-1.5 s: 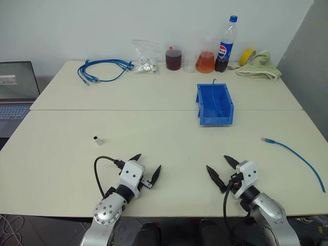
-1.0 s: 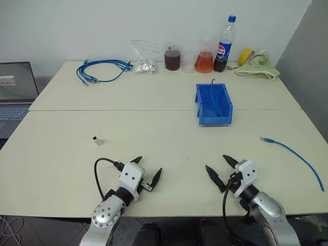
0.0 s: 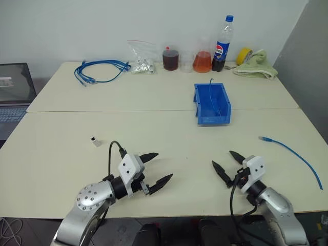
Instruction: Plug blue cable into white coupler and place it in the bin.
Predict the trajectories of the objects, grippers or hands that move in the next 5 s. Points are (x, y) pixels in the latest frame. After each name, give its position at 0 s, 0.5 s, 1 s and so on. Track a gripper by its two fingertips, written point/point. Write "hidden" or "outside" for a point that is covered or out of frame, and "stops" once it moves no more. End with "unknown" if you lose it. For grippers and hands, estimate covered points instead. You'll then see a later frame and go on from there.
short blue network cable: (297, 156) (297, 156) (297, 156) (286, 156) (268, 157) (250, 158) (210, 166) (195, 164) stops
left gripper: (159, 153)/(173, 174) (176, 154)/(187, 177) (193, 154)/(200, 180) (192, 157)/(198, 183) (183, 160)/(189, 185) (174, 162)/(180, 188) (145, 171)/(153, 193) (137, 170)/(146, 191) (139, 169)/(148, 190) (146, 165)/(155, 185) (153, 161)/(163, 180)
right gripper: (212, 160)/(229, 151) (247, 155)/(266, 147) (282, 149)/(303, 143) (280, 151)/(295, 146) (265, 154)/(273, 150) (250, 157)/(251, 155) (207, 164)/(209, 162) (192, 163)/(193, 160) (190, 166)/(190, 158) (192, 178)/(194, 163) (194, 190)/(199, 168)

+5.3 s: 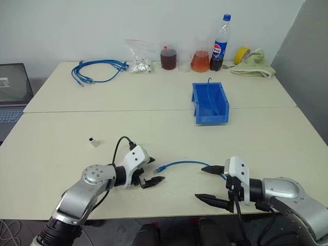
short blue network cable: (193, 163) (193, 163) (197, 156) (211, 145) (217, 143) (215, 142) (215, 143) (216, 144) (215, 145) (217, 144) (221, 143)
left gripper: (155, 160)/(166, 177) (158, 167)/(163, 176) (163, 166)/(165, 169) (171, 155)/(173, 159) (175, 153)/(177, 159) (176, 154)/(178, 159) (176, 155)/(178, 161) (176, 157)/(178, 163) (175, 156)/(177, 166) (171, 155)/(175, 174) (156, 154)/(166, 175)
right gripper: (195, 195)/(201, 169) (195, 193)/(201, 167) (196, 191)/(202, 166) (197, 188)/(203, 165) (189, 172)/(195, 153) (180, 164)/(185, 146) (178, 161)/(181, 148) (178, 158)/(180, 152) (178, 158)/(179, 153) (179, 157)/(180, 152) (184, 156)/(185, 151)

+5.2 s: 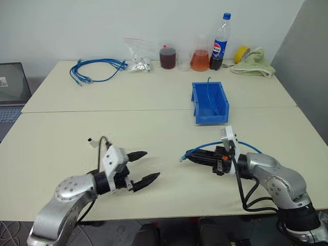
short blue network cable: (222, 143) (219, 143) (217, 143) (216, 142) (215, 142) (215, 141) (215, 141) (221, 142) (215, 142) (200, 139) (191, 139)
small white coupler: (95, 142) (95, 142) (95, 142) (95, 142) (95, 142) (93, 142) (97, 145) (139, 160) (151, 166) (154, 167) (154, 166)
left gripper: (148, 153)/(160, 173) (103, 160)/(124, 170) (84, 151)/(106, 158) (84, 141)/(104, 149) (88, 138)/(107, 145) (91, 140)/(101, 142) (95, 143)/(106, 146) (138, 156)/(146, 164) (151, 161)/(158, 171) (154, 162)/(160, 172) (154, 162)/(160, 172)
right gripper: (186, 156)/(187, 151) (183, 158)/(184, 153) (181, 158)/(182, 153) (179, 158)/(180, 153) (179, 158)/(180, 153) (178, 157)/(179, 152) (179, 156)/(180, 151) (183, 158)/(184, 153) (176, 160)/(177, 155) (163, 160)/(164, 155) (157, 160)/(158, 155)

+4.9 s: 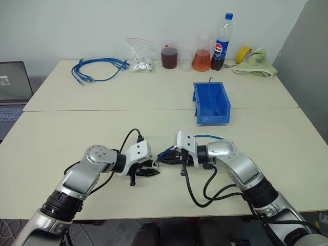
short blue network cable: (192, 139) (190, 139) (188, 139) (186, 138) (183, 138) (181, 138) (200, 125) (233, 103) (242, 92) (231, 93) (226, 93)
small white coupler: (154, 167) (155, 166) (156, 166) (156, 166) (155, 166) (153, 167) (165, 151) (186, 122) (202, 108) (201, 110) (203, 111)
left gripper: (154, 162)/(160, 172) (155, 161)/(161, 172) (155, 161)/(161, 171) (155, 161)/(161, 171) (155, 161)/(161, 171) (153, 162)/(160, 172) (154, 149)/(163, 162) (156, 128)/(168, 141) (168, 117)/(181, 131) (178, 112)/(191, 125) (163, 114)/(179, 124)
right gripper: (157, 160)/(158, 155) (156, 160)/(157, 155) (155, 160)/(156, 155) (154, 161)/(155, 156) (153, 162)/(154, 157) (151, 163)/(152, 158) (166, 145)/(167, 140) (193, 115)/(194, 111) (208, 101)/(210, 97) (207, 101)/(208, 98) (209, 107)/(217, 103)

